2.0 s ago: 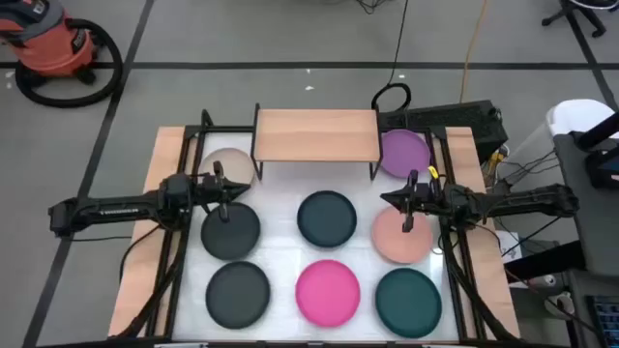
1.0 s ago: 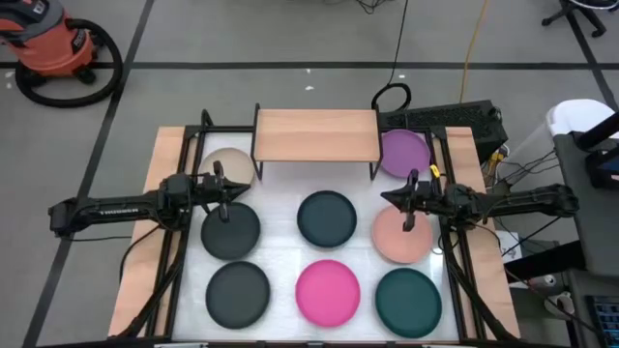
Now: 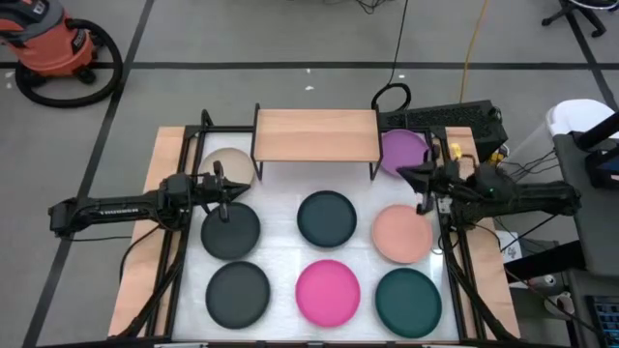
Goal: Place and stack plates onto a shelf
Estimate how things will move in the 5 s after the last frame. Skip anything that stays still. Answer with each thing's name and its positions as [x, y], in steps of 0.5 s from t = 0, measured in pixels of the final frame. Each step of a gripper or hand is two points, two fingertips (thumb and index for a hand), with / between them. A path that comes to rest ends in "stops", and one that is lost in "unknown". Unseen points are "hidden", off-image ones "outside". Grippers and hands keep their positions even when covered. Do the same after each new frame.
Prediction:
purple plate: [403, 153] [403, 153] [403, 153] [403, 153] [403, 153] [407, 151] [420, 113] [368, 99] [345, 122] [351, 134] [357, 135]
robot's right gripper: [393, 169]/[393, 168] [387, 171]/[390, 165] [389, 180]/[396, 170] [398, 181]/[405, 172] [402, 179]/[406, 175] [398, 176]/[399, 175] [400, 130]/[400, 130] [350, 132]/[350, 132] [345, 150]/[345, 150] [342, 159]/[343, 157] [339, 158]/[340, 154]

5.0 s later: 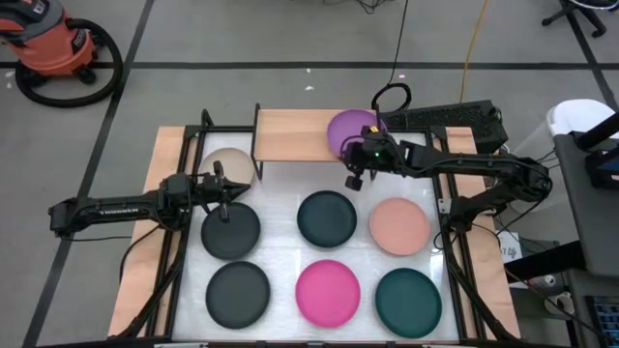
purple plate: [357, 135] [357, 135] [353, 136] [346, 135] [342, 135] stops
robot's left gripper: [251, 187]/[251, 187] [251, 187]/[251, 187] [251, 187]/[251, 187] [251, 187]/[251, 187] [251, 187]/[251, 187] [251, 187]/[251, 187] [251, 187]/[251, 187] [251, 187]/[251, 187] [251, 187]/[251, 187] [251, 185]/[251, 185] [240, 172]/[240, 172]
robot's right gripper: [339, 158]/[340, 154] [348, 163]/[350, 157] [343, 163]/[343, 162] [339, 161]/[339, 161] [334, 162]/[334, 161] [334, 158]/[335, 152] [329, 183]/[330, 177] [328, 210]/[327, 203] [331, 213]/[332, 207] [337, 226]/[337, 219] [338, 229]/[338, 222]

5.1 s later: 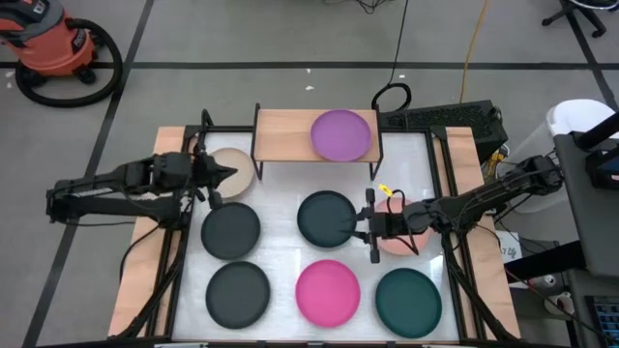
beige plate: [226, 172] [226, 172] [226, 172] [226, 171] [223, 164] [232, 143] [249, 113] [309, 115] [341, 129] stops
robot's left gripper: [238, 171]/[238, 171] [243, 186]/[243, 186] [244, 190]/[246, 197] [240, 184]/[243, 190] [237, 183]/[237, 183] [228, 165]/[228, 165] [247, 137]/[247, 138] [311, 149]/[311, 149] [328, 156]/[328, 157] [322, 138]/[321, 150] [297, 131]/[298, 147]
robot's right gripper: [338, 229]/[338, 223] [338, 229]/[338, 223] [338, 229]/[338, 223] [339, 230]/[339, 223] [340, 229]/[339, 223] [340, 229]/[339, 222] [339, 227]/[339, 220] [351, 227]/[351, 220] [371, 236]/[370, 229] stops

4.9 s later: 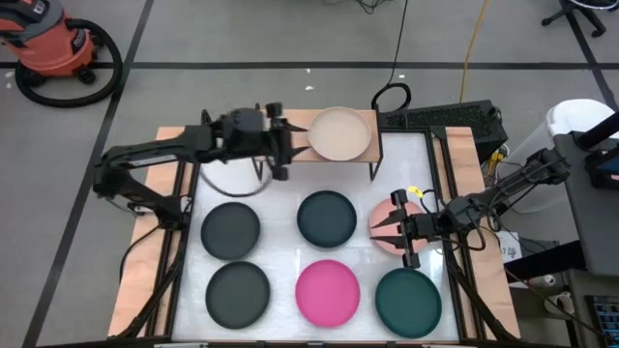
dark blue plate: [327, 218] [327, 218] [327, 218] [327, 218] [327, 218] [327, 218] [327, 218] [327, 218] [329, 216] [334, 182] [340, 137]
robot's left gripper: [305, 130]/[307, 146] [269, 147]/[271, 162] [259, 160]/[261, 175] stops
robot's right gripper: [371, 236]/[370, 229] [370, 233]/[369, 225] [360, 231]/[360, 224] [340, 221]/[340, 215] [335, 221]/[335, 216] [333, 237]/[332, 230] [331, 246]/[331, 235] [334, 247]/[334, 237] [333, 241]/[333, 239] [327, 232]/[327, 231] [331, 159]/[331, 159]

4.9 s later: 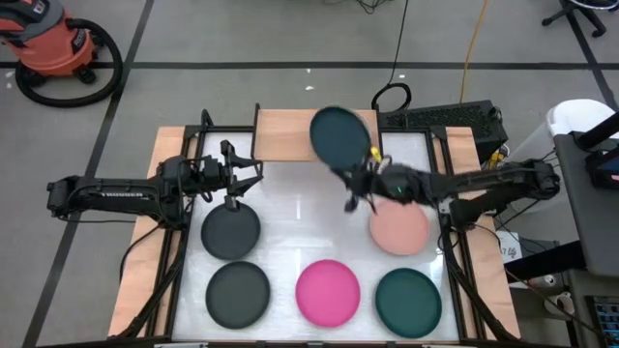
robot's left gripper: [262, 162]/[263, 177] [262, 163]/[263, 177] [262, 163]/[264, 177] [267, 174]/[268, 189] [289, 231]/[283, 244] [269, 241]/[265, 253] [257, 231]/[259, 243] [253, 228]/[256, 240] [253, 226]/[256, 237] [250, 220]/[252, 232] [233, 230]/[231, 242]
robot's right gripper: [331, 167]/[331, 167] [330, 155]/[330, 153] [329, 155]/[334, 144] [325, 162]/[330, 149] [333, 194]/[335, 178] [343, 220]/[342, 204] stops

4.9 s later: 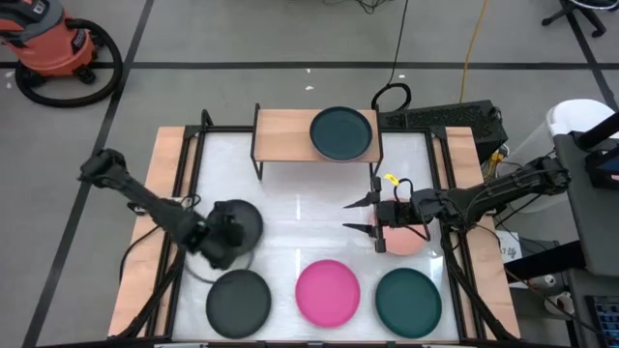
dark gray plate: [233, 228] [233, 228] [236, 225] [239, 221] [265, 210] [315, 149] [340, 124] [342, 126] [339, 131] stops
human hand: outside outside outside outside outside outside [281, 345]/[273, 336] [273, 346]/[267, 340] [267, 346]/[262, 343] outside outside
robot's left gripper: [239, 226]/[238, 239] [221, 247]/[217, 259] [225, 249]/[221, 261] [225, 247]/[225, 248] [251, 242]/[251, 243] [298, 177]/[298, 178] [321, 142]/[321, 143] [324, 136]/[322, 140] [325, 142]/[320, 153] [301, 128]/[301, 144] [287, 144]/[289, 159]
robot's right gripper: [343, 222]/[342, 207] [343, 222]/[342, 207] [343, 219]/[343, 204] [343, 218]/[343, 204] [344, 214]/[344, 198] [362, 203]/[363, 187] [365, 201]/[367, 185] [363, 199]/[366, 183] [363, 192]/[367, 176] [363, 184]/[369, 169] [361, 180]/[367, 166]

